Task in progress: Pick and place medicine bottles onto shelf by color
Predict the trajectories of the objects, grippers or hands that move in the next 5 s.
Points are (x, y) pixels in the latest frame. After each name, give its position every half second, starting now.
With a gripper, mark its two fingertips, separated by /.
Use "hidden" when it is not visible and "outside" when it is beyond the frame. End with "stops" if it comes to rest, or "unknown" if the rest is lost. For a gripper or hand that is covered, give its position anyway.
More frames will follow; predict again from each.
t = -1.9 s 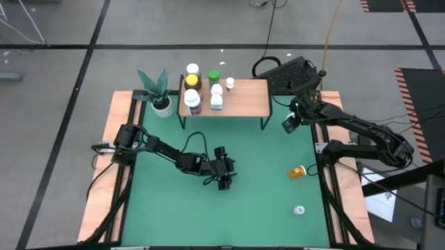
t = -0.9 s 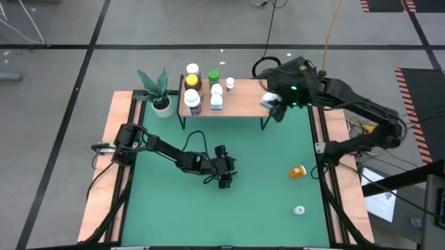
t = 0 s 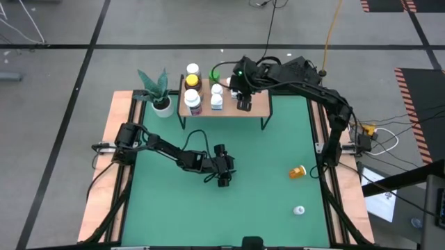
robot's right gripper: (236, 95)/(238, 87) (231, 96)/(233, 89) (231, 94)/(233, 87) (230, 95)/(231, 87) (231, 93)/(232, 84) (230, 92)/(232, 83) (229, 92)/(231, 83) (243, 116)/(246, 106) (257, 136)/(261, 127) (257, 146)/(260, 138) (252, 156)/(252, 148)

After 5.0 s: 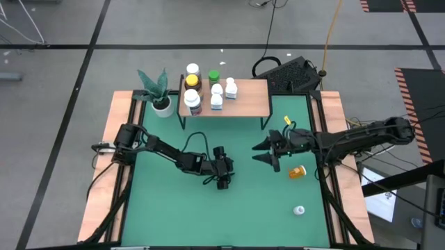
robot's left gripper: (233, 161)/(235, 172) (234, 158)/(236, 169) (235, 157)/(237, 168) (237, 160)/(239, 172) (238, 166)/(239, 178) (239, 171)/(239, 181) (243, 183)/(242, 190) (244, 184)/(244, 191) (244, 182)/(243, 192) (242, 179)/(241, 192) (243, 174)/(242, 187)
robot's right gripper: (252, 156)/(252, 148) (254, 164)/(255, 156) (251, 181)/(252, 172) (269, 181)/(272, 173) (285, 181)/(289, 174) (291, 189)/(296, 182) (277, 201)/(279, 195) (292, 197)/(293, 191) (293, 196)/(300, 185) (303, 210)/(310, 200) (304, 216)/(309, 207)

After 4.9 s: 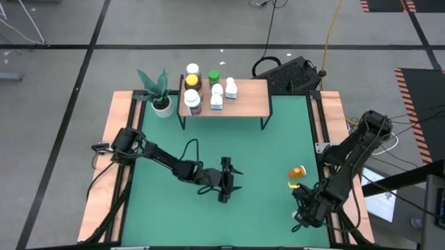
small round white bottle: (297, 215) (297, 215) (297, 215) (297, 212) (298, 210) (295, 203) (277, 173) (249, 126) (233, 104) stops
robot's left gripper: (243, 175)/(242, 187) (242, 172)/(242, 185) (243, 168)/(243, 180) (243, 167)/(243, 179) (243, 165)/(243, 177) (243, 165)/(243, 176) (243, 160)/(244, 170) (243, 167)/(244, 177) (239, 167)/(240, 177) (238, 168)/(239, 178) (232, 170)/(234, 180)
robot's right gripper: (302, 214)/(308, 206) (304, 220)/(308, 212) (295, 219)/(297, 209) (297, 219)/(298, 209) (297, 214)/(298, 208) (299, 206)/(300, 200) (275, 175)/(277, 169) (245, 128)/(247, 122) (231, 108)/(232, 102) stops

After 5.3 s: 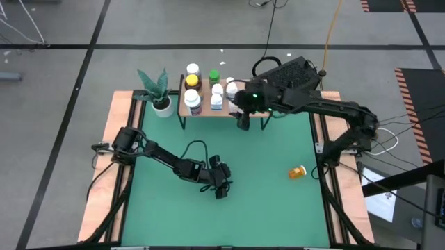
orange pill bottle: (298, 172) (298, 172) (298, 172) (298, 172) hidden (298, 172) (298, 172) (298, 172) hidden hidden (270, 186)
robot's left gripper: (230, 172)/(232, 182) (231, 173)/(233, 182) (233, 173)/(236, 182) (238, 173)/(241, 183) (242, 172)/(244, 183) (241, 175)/(243, 186) (234, 176)/(237, 186) (231, 181)/(234, 191) (232, 179)/(235, 189) (233, 176)/(236, 185) (238, 179)/(241, 189)
robot's right gripper: (229, 113)/(232, 102) (241, 120)/(243, 109) (249, 151)/(247, 139) (261, 178)/(259, 167) (254, 185)/(253, 175) (275, 205)/(274, 199) (293, 192)/(292, 185) (305, 186)/(303, 175) (296, 182)/(294, 170) (283, 181)/(284, 174) (267, 191)/(266, 184)

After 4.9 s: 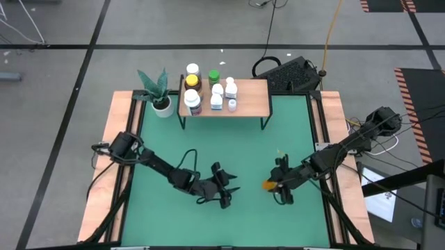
orange pill bottle: (271, 185) (267, 188) (264, 191) (260, 193) (259, 197) (257, 198) (257, 194) (257, 194) (258, 194) (256, 192) (255, 190)
robot's left gripper: (237, 177)/(240, 187) (243, 188)/(244, 200) (248, 179)/(250, 195) (255, 184)/(255, 199) (261, 191)/(260, 205) (260, 193)/(260, 203) (264, 198)/(261, 212) (264, 196)/(261, 208) (261, 201)/(260, 206) (260, 202)/(259, 206) (261, 193)/(258, 205)
robot's right gripper: (268, 191)/(267, 183) (265, 193)/(264, 186) (261, 197)/(260, 189) (257, 197)/(256, 190) (256, 200)/(254, 193) (254, 201)/(251, 193) (254, 197)/(252, 189) (253, 196)/(252, 189) (254, 198)/(253, 190) (254, 197)/(252, 190) (251, 193)/(250, 186)

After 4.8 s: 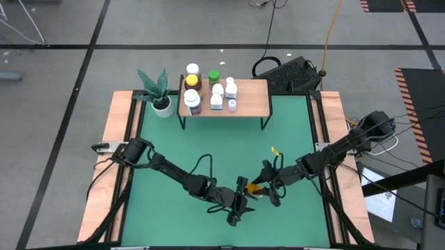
orange pill bottle: (254, 190) (255, 190) (251, 199) (249, 197) (249, 194) (251, 193) (254, 192) (257, 195) (259, 200) (260, 205) (260, 205)
robot's left gripper: (258, 197)/(256, 207) (261, 197)/(256, 209) (258, 204)/(253, 215) (256, 205)/(252, 213) (255, 199)/(252, 209) (255, 202)/(252, 211) (254, 195)/(251, 209) (259, 196)/(256, 210) stops
robot's right gripper: (252, 194)/(251, 187) (249, 195)/(249, 188) (248, 205)/(246, 198) (246, 202)/(244, 195) (245, 201)/(244, 194) (246, 201)/(244, 195) (252, 198)/(250, 191) (253, 199)/(250, 192) (255, 202)/(252, 195) (259, 208)/(255, 201) (259, 208)/(255, 201)

